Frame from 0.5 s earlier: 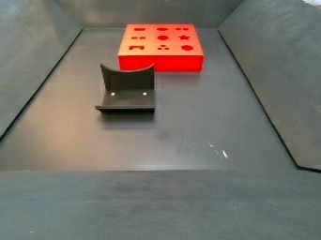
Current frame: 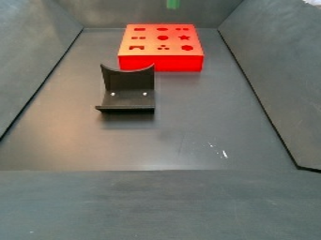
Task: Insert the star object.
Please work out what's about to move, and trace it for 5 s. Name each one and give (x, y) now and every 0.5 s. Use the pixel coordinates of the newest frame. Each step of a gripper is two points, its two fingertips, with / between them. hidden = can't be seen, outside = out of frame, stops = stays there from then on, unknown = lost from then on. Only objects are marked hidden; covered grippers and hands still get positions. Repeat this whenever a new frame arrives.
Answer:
green star peg: (173, 2) (176, 5) (180, 9) (181, 9) (181, 9) (182, 9) (183, 11) (184, 14) (187, 16) (188, 17) (188, 22)
robot gripper: outside outside outside outside outside outside outside outside (183, 2)/(195, 0) (183, 3)/(196, 1) (183, 11)/(196, 9)

